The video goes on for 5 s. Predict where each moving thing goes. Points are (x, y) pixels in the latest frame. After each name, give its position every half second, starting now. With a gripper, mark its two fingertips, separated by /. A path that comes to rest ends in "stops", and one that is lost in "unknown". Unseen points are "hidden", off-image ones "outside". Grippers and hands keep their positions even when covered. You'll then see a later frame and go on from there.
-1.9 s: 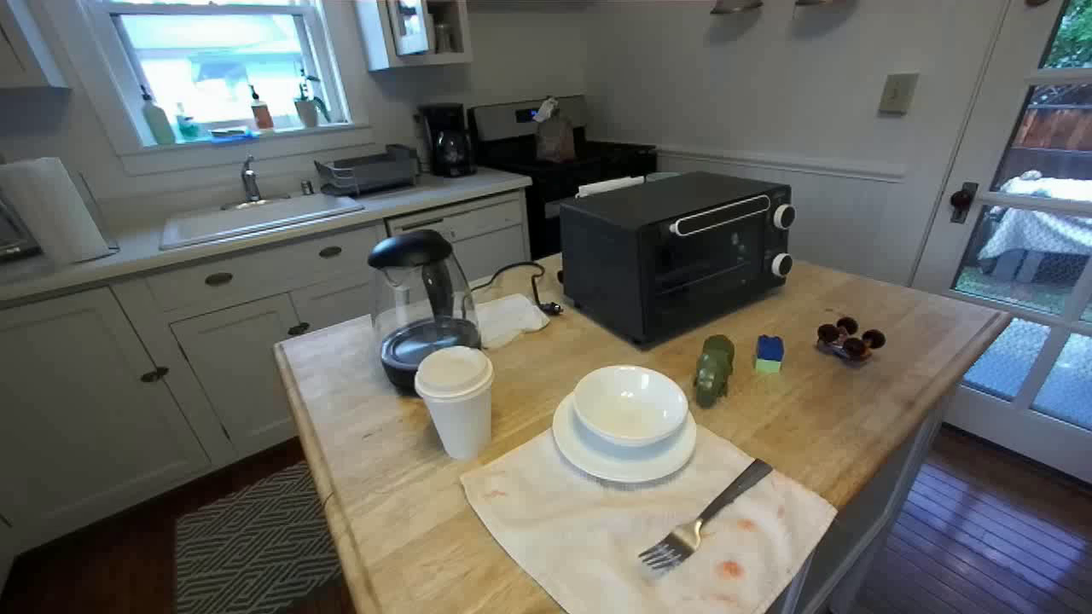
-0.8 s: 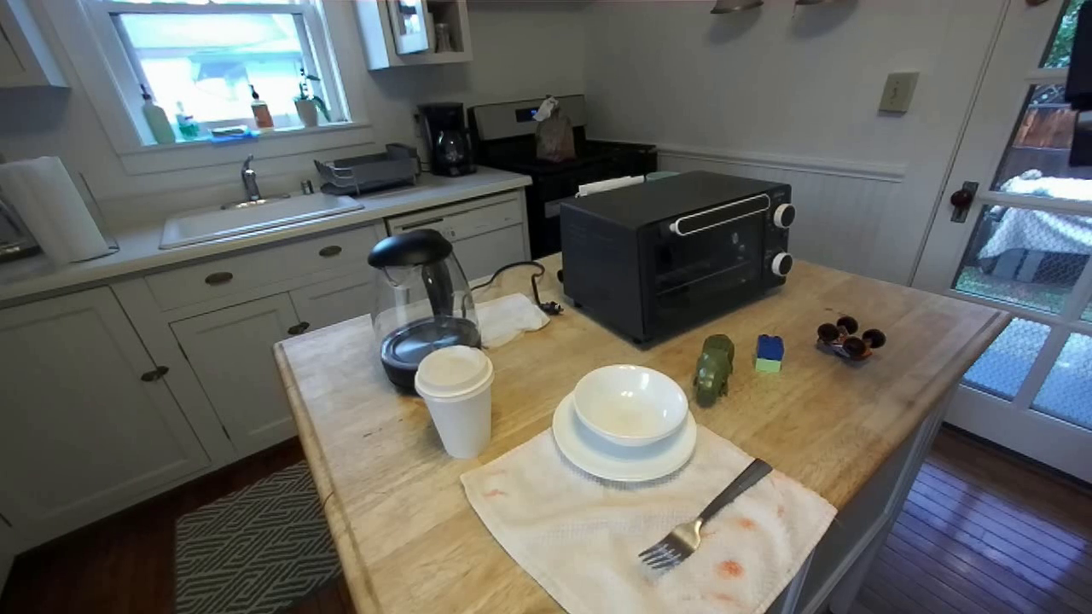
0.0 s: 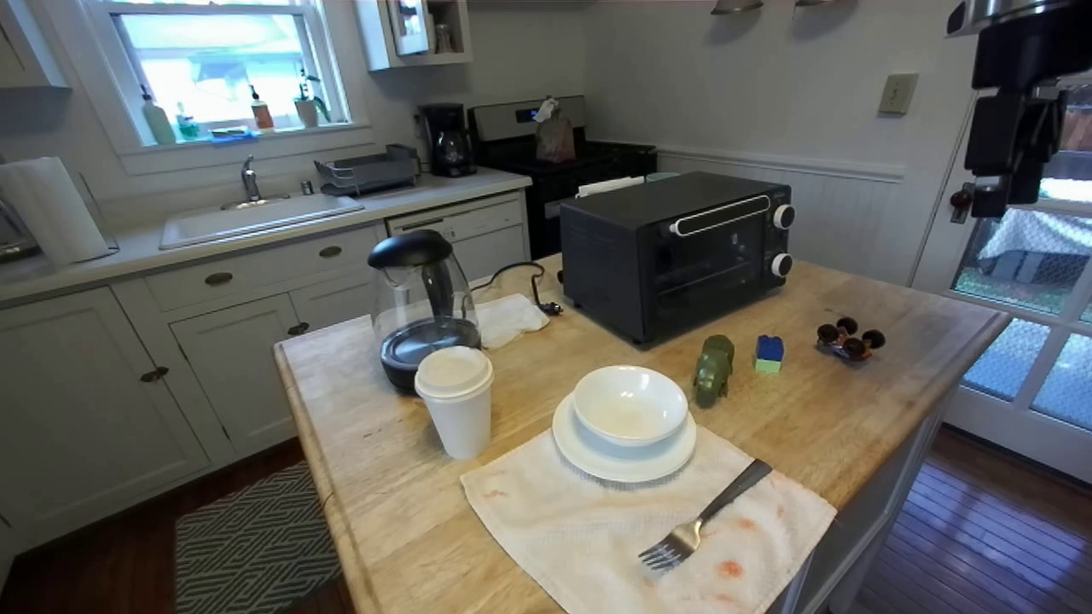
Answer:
gripper: (1021, 203)/(988, 217) (1019, 202)/(986, 216) (985, 223)/(944, 237) (944, 259)/(901, 271) (917, 279)/(882, 286) (912, 279)/(874, 288) (892, 295)/(852, 305) (876, 310)/(834, 322) (869, 324)/(827, 336) (867, 330)/(826, 340) (862, 334)/(830, 341)

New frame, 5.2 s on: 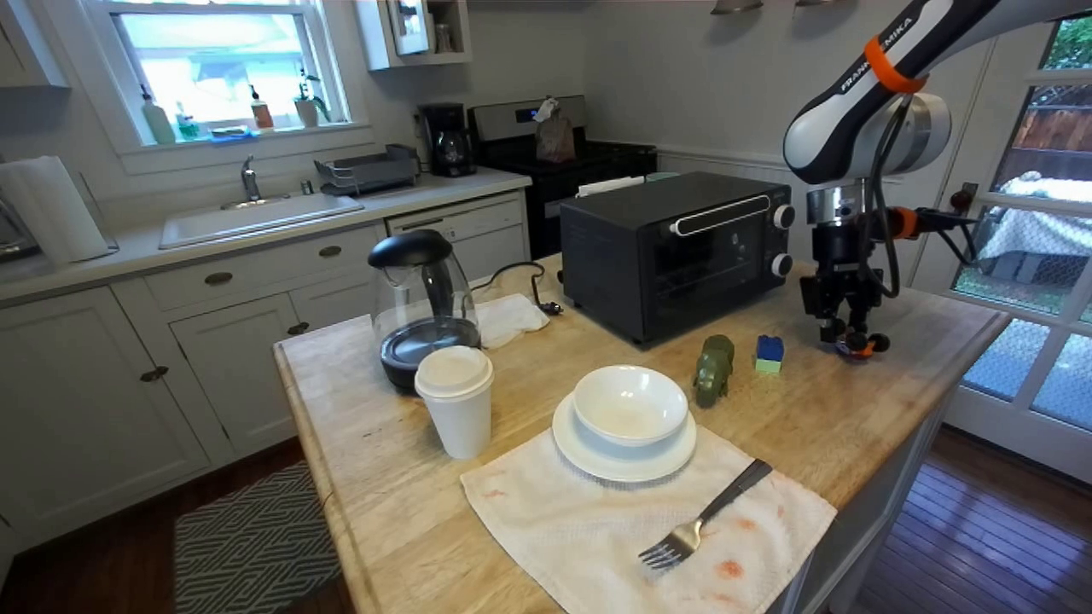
orange toy car with black wheels: (855, 339) (851, 338) (838, 331) (825, 313) (822, 299) (827, 293) (832, 292) (834, 293) (833, 299) (838, 311) (843, 318)
gripper: (858, 337)/(832, 343) (856, 337)/(829, 342) (852, 330)/(821, 334) (839, 305)/(807, 308) (839, 290)/(805, 295) (846, 285)/(811, 291) (853, 281)/(817, 287) (849, 279)/(813, 284) (846, 284)/(810, 291) (853, 299)/(816, 306) (858, 311)/(820, 318)

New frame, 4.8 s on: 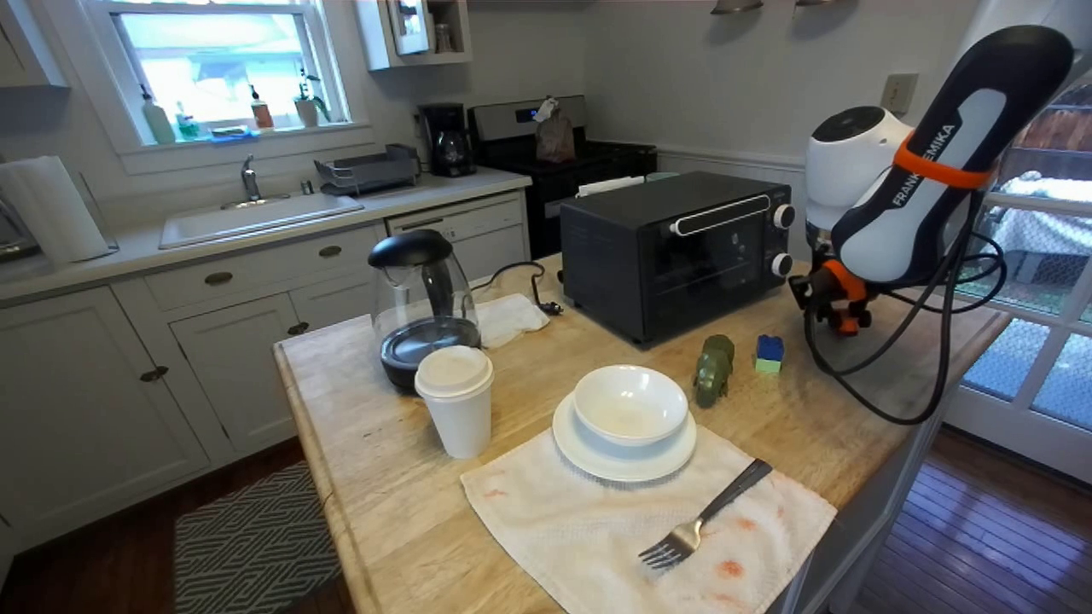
orange toy car with black wheels: (843, 317) (844, 318) (847, 319) (848, 319) (848, 319) (848, 319) (847, 320) (846, 321) (839, 307) (831, 290) (832, 275)
gripper: (856, 311)/(819, 317) (866, 313)/(811, 321) (864, 310)/(806, 314) (867, 308)/(810, 312) (865, 311)/(811, 314) (861, 317)/(810, 318) (842, 323)/(819, 323) (839, 322)/(823, 322) (836, 310)/(819, 310) (828, 279)/(811, 279) (831, 256)/(814, 257)

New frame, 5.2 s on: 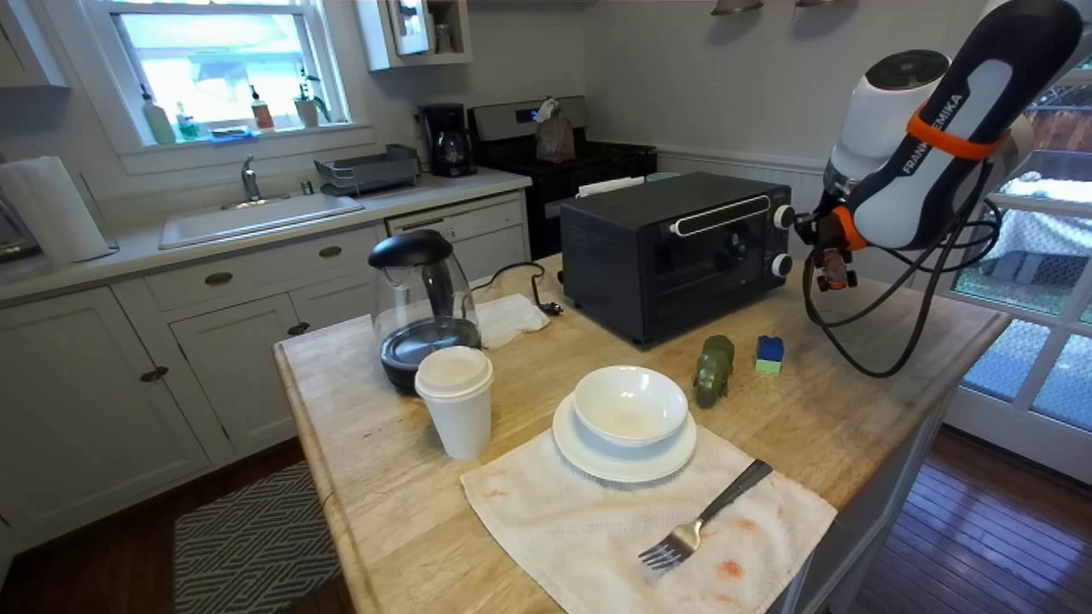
orange toy car with black wheels: (833, 269) (826, 278) (820, 286) (814, 293) hidden hidden (809, 286) (809, 283) (812, 284) (817, 288) hidden
gripper: (835, 250)/(818, 251) (832, 266)/(815, 266) (822, 274)/(805, 273) (817, 275)/(801, 274) (811, 274)/(795, 274) (808, 275)/(792, 275) (807, 275)/(791, 275) (804, 270)/(788, 270) (812, 259)/(796, 260) (819, 268)/(803, 268) (829, 276)/(812, 277)

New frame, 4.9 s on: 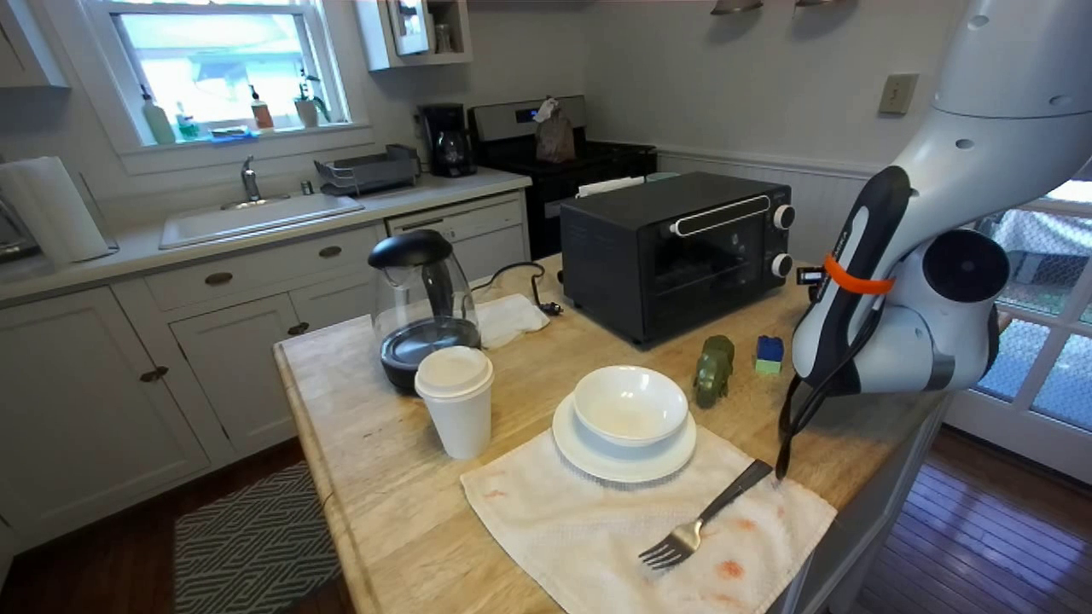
gripper: (827, 276)/(810, 277) (831, 273)/(814, 274) (837, 274)/(819, 275) (845, 276)/(812, 279) (847, 279)/(806, 283) (859, 288)/(803, 290) (877, 288)/(819, 286) (900, 280)/(841, 279) (904, 285)/(863, 286) (883, 290)/(862, 291) (862, 288)/(833, 292)

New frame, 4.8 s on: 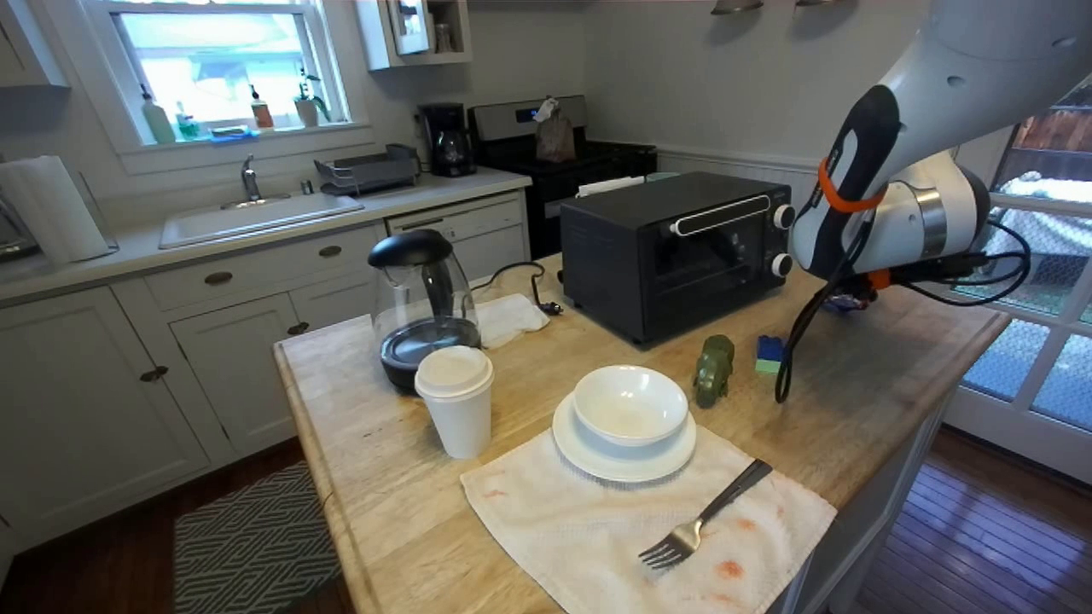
orange toy car with black wheels: (846, 297) (834, 302) (822, 306) stops
gripper: (867, 289)/(845, 292) (866, 289)/(819, 296) (863, 287)/(805, 296) (847, 285)/(794, 290) (854, 282)/(804, 287) (853, 286)/(803, 291) (875, 293)/(830, 299) (883, 286)/(846, 292) (868, 292)/(837, 294) (853, 288)/(824, 284) (846, 289)/(816, 280)

